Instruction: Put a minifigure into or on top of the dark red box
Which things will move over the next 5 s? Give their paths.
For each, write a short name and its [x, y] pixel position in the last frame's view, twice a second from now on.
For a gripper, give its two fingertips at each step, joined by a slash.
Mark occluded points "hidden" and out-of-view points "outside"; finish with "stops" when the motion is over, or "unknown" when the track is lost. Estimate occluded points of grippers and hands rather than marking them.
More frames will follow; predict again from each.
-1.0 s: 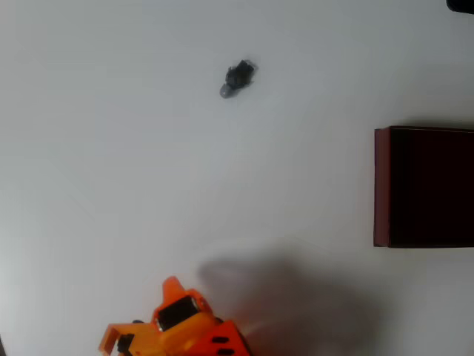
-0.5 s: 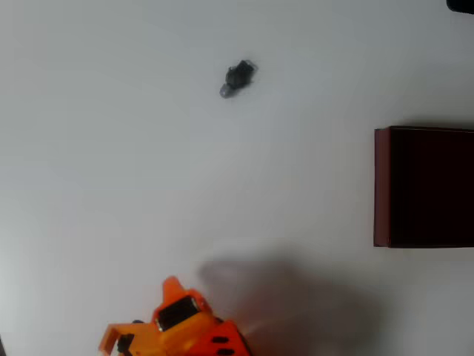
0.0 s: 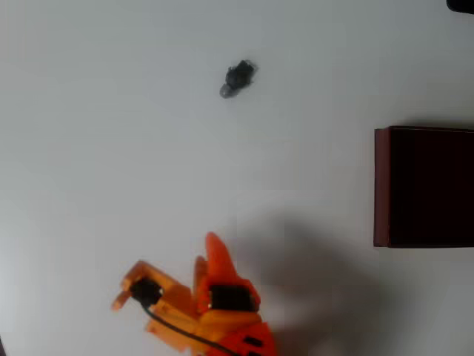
orange robot gripper: [211, 233]/[200, 257] [265, 280]/[211, 251] [249, 218]/[206, 193] [246, 162]/[208, 137] [245, 122]/[211, 100] [243, 97]/[210, 76] [242, 88]/[210, 67] [250, 86]/[220, 65] [250, 82]/[233, 70] [250, 82]/[233, 72] [441, 191]/[425, 182]

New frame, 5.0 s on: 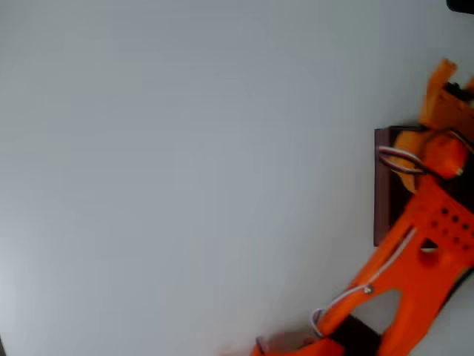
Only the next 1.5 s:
orange robot gripper: [441, 191]/[425, 182] [363, 201]/[349, 202] [284, 211]/[273, 222] [221, 220]/[213, 239]

